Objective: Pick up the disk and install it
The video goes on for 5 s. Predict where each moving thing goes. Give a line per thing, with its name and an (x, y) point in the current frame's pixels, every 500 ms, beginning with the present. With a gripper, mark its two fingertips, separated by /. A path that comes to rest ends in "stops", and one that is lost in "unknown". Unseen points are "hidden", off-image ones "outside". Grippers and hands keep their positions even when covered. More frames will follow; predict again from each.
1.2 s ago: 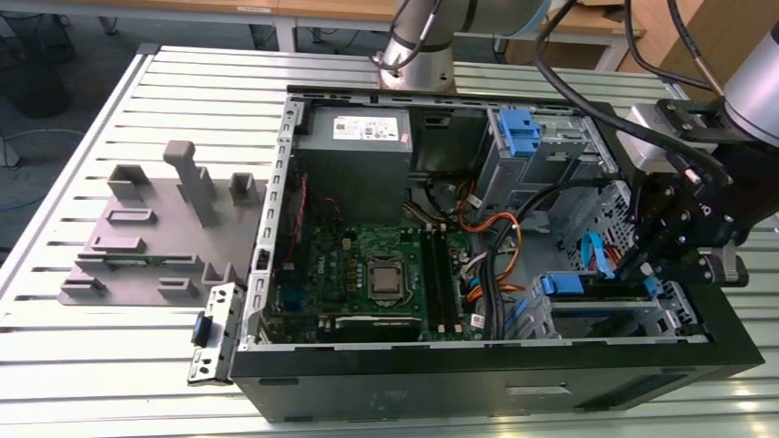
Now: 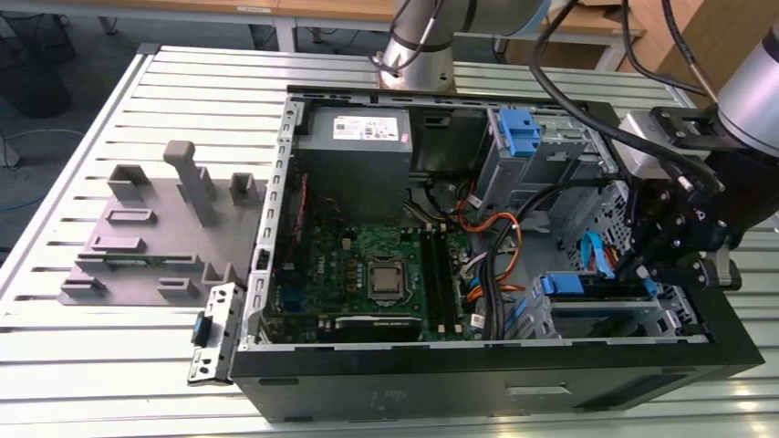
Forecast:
gripper: (618, 274)/(621, 280) (617, 275)/(620, 281) (617, 276)/(619, 281) (616, 275)/(619, 282) (616, 272)/(621, 284) (625, 263)/(630, 276) (633, 255)/(639, 268) stops

